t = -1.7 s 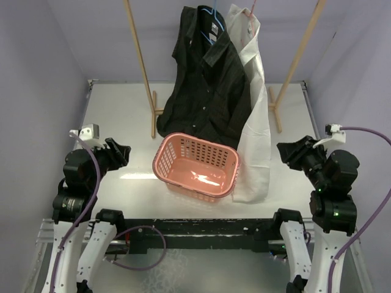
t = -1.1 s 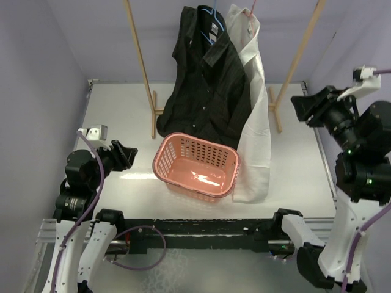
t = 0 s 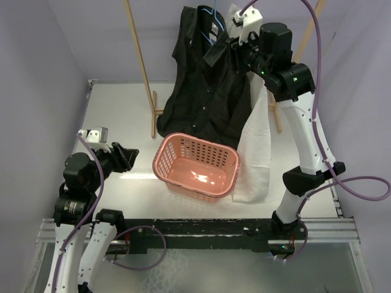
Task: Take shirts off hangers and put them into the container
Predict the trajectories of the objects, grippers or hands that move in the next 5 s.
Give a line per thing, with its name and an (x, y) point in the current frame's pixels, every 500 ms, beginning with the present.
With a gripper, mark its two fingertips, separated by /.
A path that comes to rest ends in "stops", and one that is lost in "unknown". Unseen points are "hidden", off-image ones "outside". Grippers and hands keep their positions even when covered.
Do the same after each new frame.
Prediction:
black button-up shirt: (206, 84) (206, 84) (207, 82) (209, 79) (207, 81) (194, 89) (186, 90) (194, 107) (197, 112) (199, 114) (195, 122)
blue wire hanger: (212, 29) (212, 29) (212, 25) (212, 18) (201, 30) (177, 51) (156, 61) (170, 102) (176, 114) (177, 115) (175, 121)
robot's left gripper: (128, 148)/(138, 149) (128, 148)/(138, 149) (128, 148)/(138, 149) (128, 148)/(138, 150) (121, 144)/(137, 148) (103, 127)/(126, 134) (88, 121)/(115, 128) (102, 117)/(126, 123) (118, 113)/(139, 120) (127, 107)/(145, 113) (136, 101)/(136, 101)
robot's right gripper: (227, 59)/(238, 53) (230, 57)/(240, 52) (231, 53)/(231, 53) (233, 43)/(233, 43) (231, 45)/(231, 45) (219, 77)/(219, 77) (193, 42)/(193, 42) (193, 87)/(193, 87) (196, 85)/(196, 85) (198, 89)/(198, 89) (200, 97)/(200, 97)

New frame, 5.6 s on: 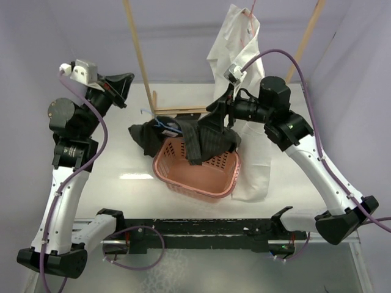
black button-up shirt: (188, 136) (184, 153) (183, 153) (183, 153) (183, 151) (182, 145) (181, 139) (183, 129) (184, 126) (184, 125) (186, 123)
blue wire hanger: (171, 129) (161, 159) (161, 159) (161, 159) (161, 158) (161, 154) (162, 150) (163, 141) (164, 138) (164, 137) (166, 131)
robot's left gripper: (132, 73)/(132, 73) (133, 79)/(135, 80) (130, 109)/(132, 110) (129, 117)/(131, 118) (129, 120)/(131, 120) (129, 122)/(131, 123) (122, 127)/(136, 134) (121, 141)/(140, 152) (129, 146)/(146, 159) (134, 147)/(149, 159) (143, 147)/(144, 148)
robot's right gripper: (198, 121)/(205, 109) (193, 128)/(202, 113) (200, 178)/(206, 161) (199, 182)/(205, 164) (197, 186)/(204, 167) (196, 166)/(196, 166) (201, 126)/(201, 126) (197, 103)/(197, 103) (194, 99)/(194, 99) stops

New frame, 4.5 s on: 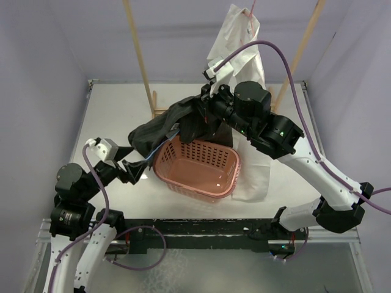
black button-up shirt: (184, 125) (186, 123) (183, 116) (181, 123) (180, 129) (179, 134) (177, 139) (181, 117) (188, 101) (190, 107) (190, 110)
blue wire hanger: (164, 137) (166, 130) (166, 123) (164, 127) (161, 131) (159, 133) (157, 136) (168, 98) (181, 71) (183, 79) (184, 85)
pink plastic basket: (197, 167) (199, 170) (202, 171) stops
robot's left gripper: (135, 147)/(149, 159) (144, 147)/(144, 147) (143, 124)/(143, 124) (145, 111)/(145, 111) (146, 114)/(146, 114) (147, 122)/(147, 122) (148, 128)/(148, 128) (108, 116)/(127, 127) (117, 115)/(137, 121) (119, 110)/(138, 114) (131, 107)/(149, 111)
robot's right gripper: (193, 98)/(193, 98) (191, 100)/(191, 100) (195, 106)/(199, 103) (176, 113)/(191, 95) (187, 111)/(194, 86) (177, 118)/(177, 90) (175, 125)/(175, 125) (186, 89)/(186, 89) (202, 69)/(202, 69) (202, 89)/(202, 89) (202, 93)/(202, 93)

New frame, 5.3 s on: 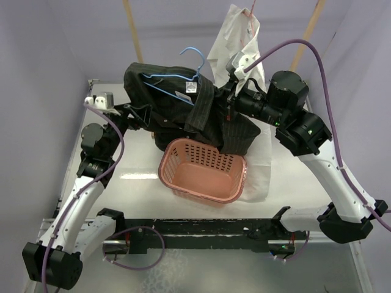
black button-up shirt: (191, 109) (189, 110) (190, 117) (190, 122) (183, 120) (182, 116) (177, 116) (175, 123) (173, 127) stops
blue wire hanger: (186, 86) (185, 85) (184, 90) (181, 94) (170, 85) (162, 72) (151, 68) (144, 85) (142, 92) (142, 93) (142, 96)
robot's left gripper: (134, 102)/(151, 104) (137, 96)/(137, 96) (107, 80)/(107, 80) (113, 94)/(130, 95) (107, 92)/(127, 96) (104, 104)/(128, 103) (85, 117)/(110, 112) (92, 101)/(117, 103) (110, 95)/(132, 101) (114, 90)/(131, 95) (107, 86)/(129, 97)
robot's right gripper: (204, 96)/(204, 96) (204, 97)/(204, 97) (206, 105)/(206, 105) (208, 102)/(208, 102) (189, 98)/(189, 98) (186, 78)/(186, 78) (170, 71)/(170, 71) (161, 91)/(161, 91) (163, 99)/(163, 99) (163, 102)/(163, 102) (162, 103)/(162, 103)

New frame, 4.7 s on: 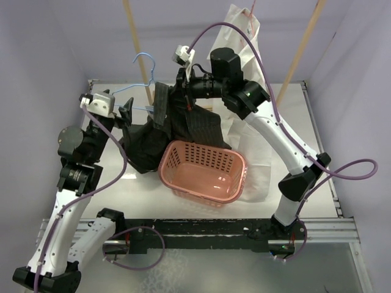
black button-up shirt: (173, 128) (173, 131) (173, 132) (174, 131) (177, 127) (181, 125) (182, 125) (183, 124) (184, 123) (184, 122) (195, 117)
blue wire hanger: (142, 93) (142, 98) (146, 101) (149, 101) (142, 97) (137, 96) (132, 94) (129, 94) (126, 93) (126, 94) (117, 101)
robot's left gripper: (110, 89)/(131, 97) (120, 85)/(138, 97) (127, 93)/(135, 98) (134, 94)/(134, 94) (124, 92)/(124, 92) (117, 93)/(117, 93) (112, 93)/(112, 93) (109, 94)/(109, 94) (100, 95)/(100, 95) (100, 96)/(100, 96) (89, 113)/(89, 113)
robot's right gripper: (162, 102)/(162, 102) (162, 105)/(162, 105) (165, 110)/(165, 110) (167, 113)/(167, 113) (170, 113)/(178, 98) (194, 108)/(207, 93) (206, 99)/(206, 99) (226, 93)/(235, 88) (210, 108)/(221, 99) (209, 102)/(209, 102) (232, 55)/(232, 55)

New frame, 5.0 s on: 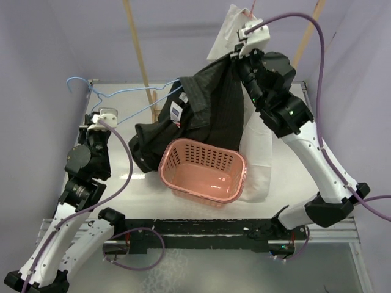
black button-up shirt: (195, 117) (192, 126) (185, 132) (182, 137) stops
blue wire hanger: (117, 102) (108, 109) (98, 110) (98, 110) (134, 118) (179, 134) (182, 141) (185, 143) (185, 142) (185, 140) (188, 129)
robot's left gripper: (89, 113)/(89, 113) (81, 123)/(81, 123) (73, 126)/(73, 126) (75, 126)/(75, 126) (106, 120)/(106, 120) (152, 127)/(152, 127) (157, 130)/(157, 130) (154, 129)/(154, 129) (156, 129)/(156, 129) (154, 127)/(154, 127) (148, 123)/(153, 128)
robot's right gripper: (233, 52)/(233, 52) (203, 60)/(203, 60) (178, 95)/(182, 92) (191, 105)/(202, 97) (224, 121)/(233, 111) (237, 148)/(243, 137) (217, 130)/(224, 121) (210, 133)/(214, 126) (197, 143)/(201, 136) (198, 140)/(199, 138) (201, 134)/(201, 134)

